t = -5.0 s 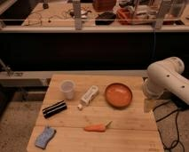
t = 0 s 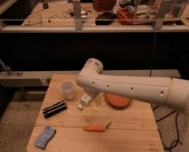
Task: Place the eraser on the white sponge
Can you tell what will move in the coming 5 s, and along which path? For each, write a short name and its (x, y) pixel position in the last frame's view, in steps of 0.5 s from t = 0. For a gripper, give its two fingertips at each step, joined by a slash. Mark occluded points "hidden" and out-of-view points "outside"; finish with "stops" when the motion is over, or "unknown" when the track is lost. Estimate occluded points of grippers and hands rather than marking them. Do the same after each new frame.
robot's right gripper: (98, 103)/(84, 87) (94, 101)/(79, 87) (91, 101)/(76, 87) (89, 100)/(74, 87) (86, 100)/(71, 87) (84, 99)/(68, 87) (80, 98)/(64, 87) (78, 98)/(61, 88) (76, 98)/(58, 90) (74, 98)/(56, 92) (72, 99)/(53, 94)

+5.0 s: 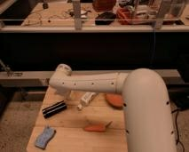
robot's right gripper: (72, 99)/(53, 94) (70, 99)/(51, 95) (68, 98)/(49, 95) (66, 98)/(47, 96) (65, 98)/(46, 97) (64, 98)/(45, 98) (64, 98)/(44, 98) (63, 98)/(44, 99) (63, 98)/(43, 100) stops

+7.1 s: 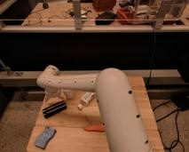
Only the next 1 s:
robot's right gripper: (63, 99)/(44, 102) (65, 102)/(46, 103) (65, 109)/(46, 104)

